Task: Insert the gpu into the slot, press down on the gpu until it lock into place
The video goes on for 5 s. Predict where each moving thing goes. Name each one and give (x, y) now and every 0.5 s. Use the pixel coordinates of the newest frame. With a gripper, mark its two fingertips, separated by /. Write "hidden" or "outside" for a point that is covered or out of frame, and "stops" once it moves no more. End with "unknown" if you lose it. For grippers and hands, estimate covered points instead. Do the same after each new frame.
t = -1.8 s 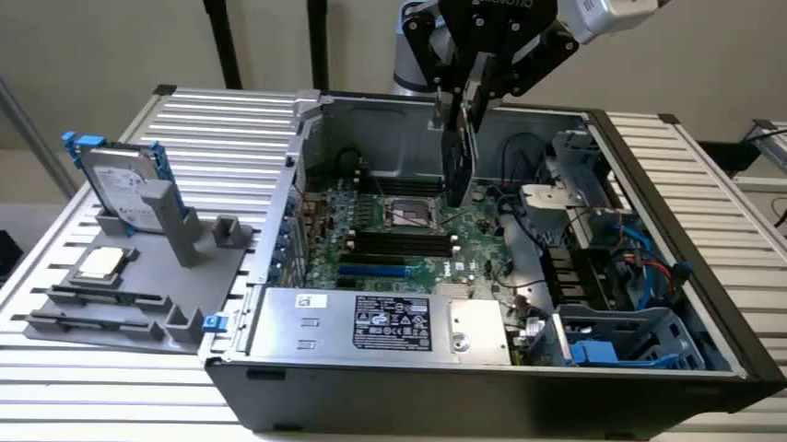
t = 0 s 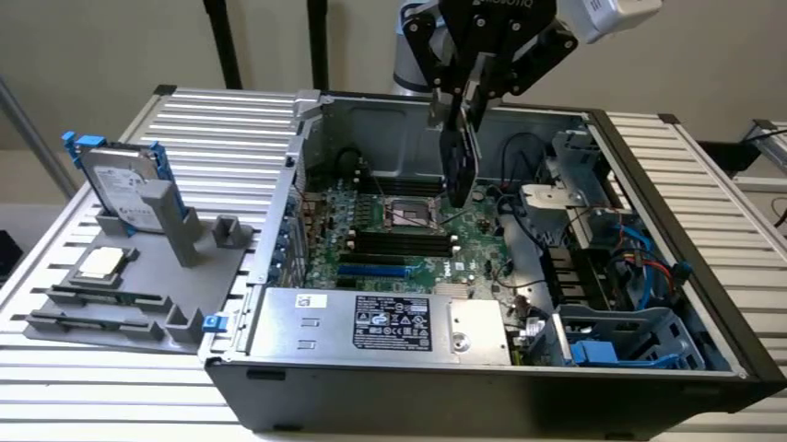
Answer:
graphics card: (456, 150) (456, 149) (456, 149) (456, 147) (455, 145) (454, 143) (453, 140) (452, 138) stops

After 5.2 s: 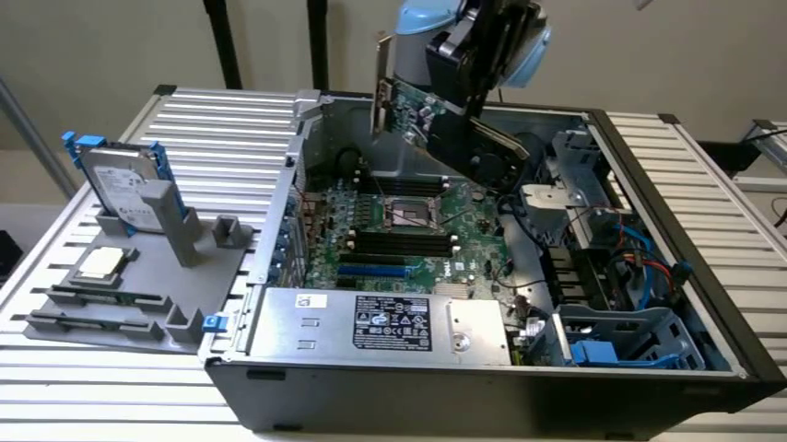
graphics card: (451, 134) (451, 133) (451, 133) (450, 133) (449, 134) (448, 135) (446, 136) (443, 137) (436, 144) (427, 153) (416, 160)
gripper: (462, 120)/(453, 127) (462, 119)/(454, 127) (462, 118)/(456, 127) (461, 117)/(456, 127) (460, 117)/(457, 127) (459, 117)/(457, 127) (458, 117)/(457, 127) (456, 119)/(457, 130) (450, 127)/(450, 138) (439, 137)/(439, 148) (427, 145)/(427, 156)

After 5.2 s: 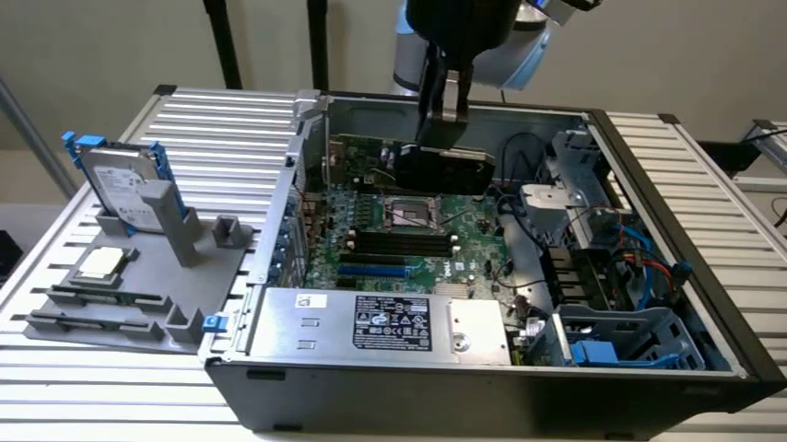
graphics card: (412, 163) (406, 172) (403, 179) (402, 187) (402, 194) (400, 200) (398, 206) (396, 212) (394, 219) (390, 224) (385, 230)
gripper: (423, 148)/(423, 160) (418, 155)/(419, 167) (415, 163)/(416, 175) (414, 171)/(414, 182) (412, 178)/(413, 190) (411, 186)/(412, 197) (411, 192)/(411, 204) (409, 198)/(409, 210) (407, 204)/(407, 216) (404, 210)/(404, 221) (399, 215)/(399, 227)

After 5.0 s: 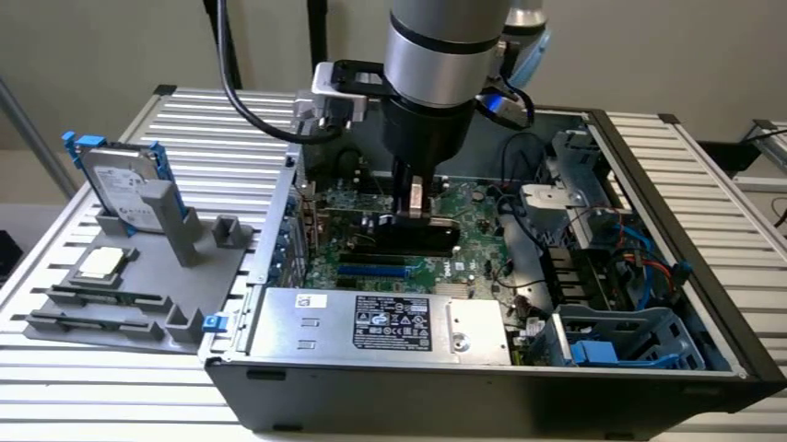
graphics card: (385, 230) (381, 233) (377, 237) (375, 240) (374, 241) (373, 242) (372, 242) (369, 244) stops
gripper: (399, 215)/(399, 227) (395, 220)/(395, 231) (393, 224)/(393, 236) (391, 228)/(391, 239) (390, 230)/(391, 241) (390, 230)/(390, 241) (390, 231)/(390, 242) (387, 232)/(387, 243) stops

